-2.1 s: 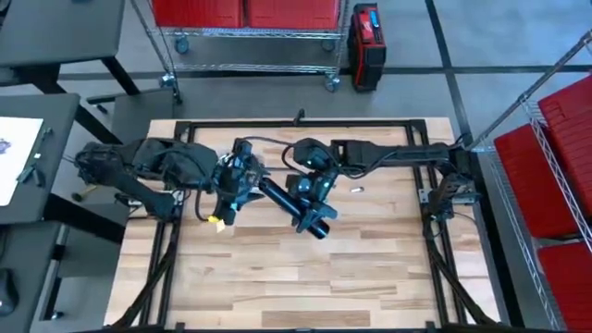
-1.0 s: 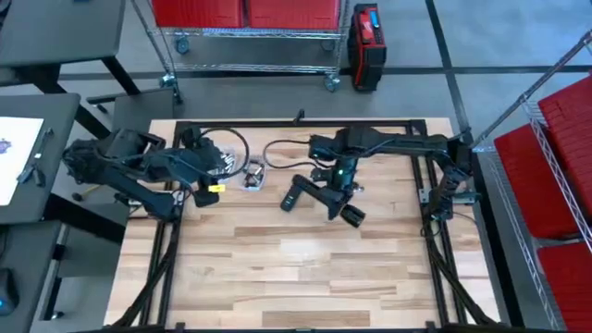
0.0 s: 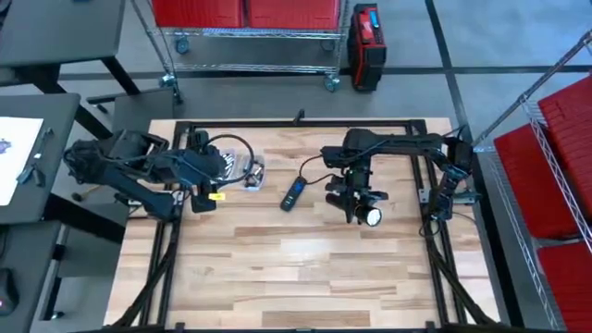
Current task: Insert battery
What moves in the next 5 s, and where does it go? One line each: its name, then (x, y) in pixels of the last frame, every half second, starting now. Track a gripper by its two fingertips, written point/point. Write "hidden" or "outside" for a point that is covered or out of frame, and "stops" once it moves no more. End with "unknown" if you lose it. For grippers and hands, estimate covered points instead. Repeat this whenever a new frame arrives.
black flashlight: (354, 207) (333, 197) (364, 167) (388, 166) (388, 165) (387, 164) (382, 163) (365, 163) (353, 162) (345, 161) (336, 160)
silver battery: hidden (357, 190) (357, 190) (357, 190) (357, 190) (357, 190) (357, 190) (352, 189) (341, 185) (334, 175) (326, 167)
left gripper: (213, 191)/(216, 176) (213, 191)/(216, 176) (217, 183)/(221, 168) (221, 176)/(224, 161) (221, 176)/(224, 161) (221, 176)/(224, 161) (221, 176)/(224, 161) (220, 176)/(223, 161) (221, 179)/(225, 163) (234, 185)/(246, 167) (260, 190)/(282, 176)
right gripper: (349, 221)/(358, 201) (334, 213)/(342, 195) (358, 176)/(373, 170) (382, 173)/(397, 171) (381, 171)/(397, 169) (379, 169)/(397, 167) (385, 149)/(412, 153) (377, 150)/(393, 145) (356, 166)/(363, 140) (340, 172)/(352, 150) (341, 182)/(347, 167)

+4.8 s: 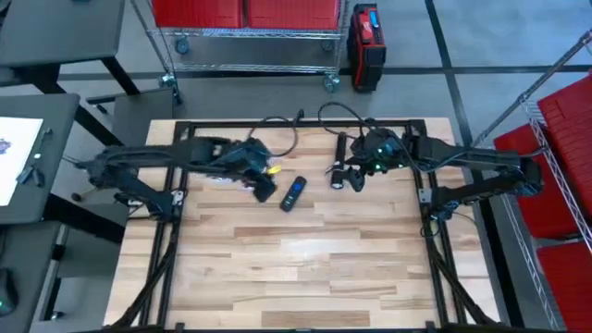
black flashlight: (339, 161) (331, 160) (326, 158) (326, 158) (330, 159) (335, 160) (340, 161) (343, 161) (343, 161) (339, 161) (335, 160)
black remote control: (293, 193) (293, 193) (292, 193) (294, 195) (319, 168) (329, 164) (334, 168) (339, 171) (342, 175) (333, 177) (329, 170)
silver battery: (329, 170) (321, 162) (315, 154) (313, 151) hidden hidden hidden hidden hidden hidden hidden
left gripper: (252, 189)/(270, 170) (271, 192)/(300, 184) (280, 189)/(309, 192) (287, 189)/(304, 196) (310, 170)/(322, 166) (322, 171)/(331, 161) (331, 179)/(337, 163) (335, 182)/(340, 167) (338, 181)/(342, 172) (330, 180)/(333, 170) (331, 167)/(333, 158)
right gripper: (340, 177)/(345, 162) (342, 191)/(349, 174) (347, 197)/(353, 180) (348, 196)/(354, 178) (346, 183)/(348, 165) (344, 185)/(349, 161) (342, 192)/(352, 160) (341, 193)/(351, 155) (340, 191)/(347, 147) (333, 192)/(347, 147) (332, 185)/(338, 166)

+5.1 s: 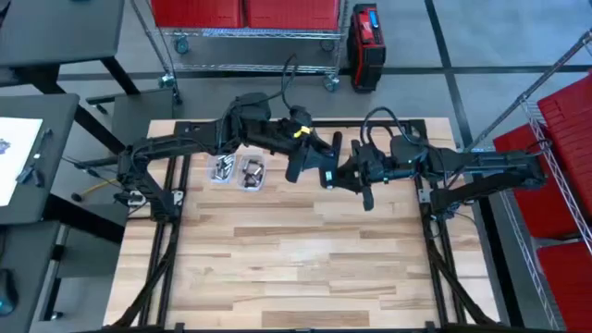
black remote control: (328, 168) (328, 162) (328, 157) (329, 154) (328, 152) (320, 149) (311, 160) (310, 189) (305, 209) (301, 210) (296, 210)
black battery cover: (328, 178) (327, 173) (327, 169) (327, 165) (326, 163) (295, 176) (225, 208) (193, 225) stops
left gripper: (332, 164)/(334, 155) (333, 157)/(335, 149) (334, 152)/(335, 144) (335, 150)/(337, 142) (333, 148)/(335, 139) (321, 146)/(328, 141) (304, 156)/(320, 157) (302, 182)/(318, 183) (298, 199)/(313, 201) (294, 200)/(309, 202) (288, 198)/(307, 203)
right gripper: (332, 183)/(336, 170) (331, 179)/(335, 165) (330, 175)/(334, 160) (328, 169)/(335, 154) (328, 170)/(334, 156) (328, 169)/(334, 157) (333, 168)/(338, 161) (341, 176)/(346, 172) (341, 186)/(347, 182) stops

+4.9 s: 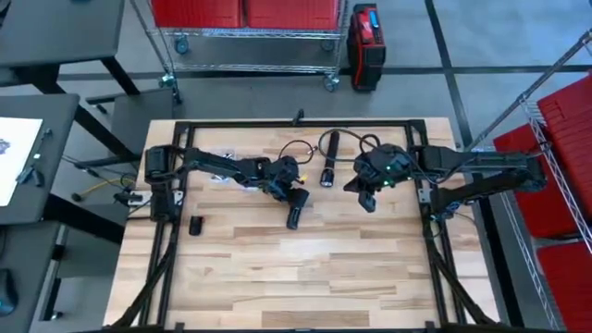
left gripper: (290, 200)/(307, 203) (282, 191)/(306, 196) (266, 180)/(288, 182) (232, 168)/(251, 170) (216, 166)/(232, 168) (217, 170)/(228, 171) (218, 170)/(227, 171) (220, 169)/(226, 171) (212, 148)/(217, 150) (243, 169)/(249, 171) (278, 200)/(283, 203)
right gripper: (343, 189)/(349, 185) (344, 190)/(350, 186) (344, 191)/(350, 187) (345, 190)/(350, 186) (347, 187)/(352, 183) (350, 189)/(355, 184) (350, 189)/(356, 184) (352, 189)/(357, 185) (352, 189)/(358, 185) (339, 190)/(345, 185) (330, 212)/(336, 208)

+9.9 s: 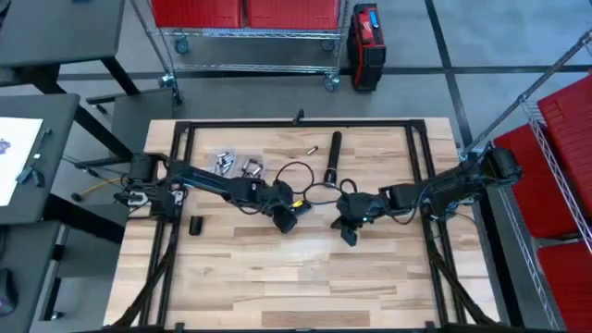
left gripper: (285, 214)/(289, 216) (285, 214)/(289, 216) (286, 215)/(290, 217) (270, 197)/(274, 199) (238, 176)/(246, 176) (216, 166)/(227, 165) (217, 169)/(228, 169) (218, 169)/(227, 169) (220, 166)/(227, 167) (225, 161)/(232, 162) (228, 157)/(234, 159)
right gripper: (330, 227)/(336, 222) (331, 227)/(337, 222) (332, 228)/(338, 223) (331, 224)/(336, 219) (330, 215)/(335, 210) (329, 205)/(334, 202) stops

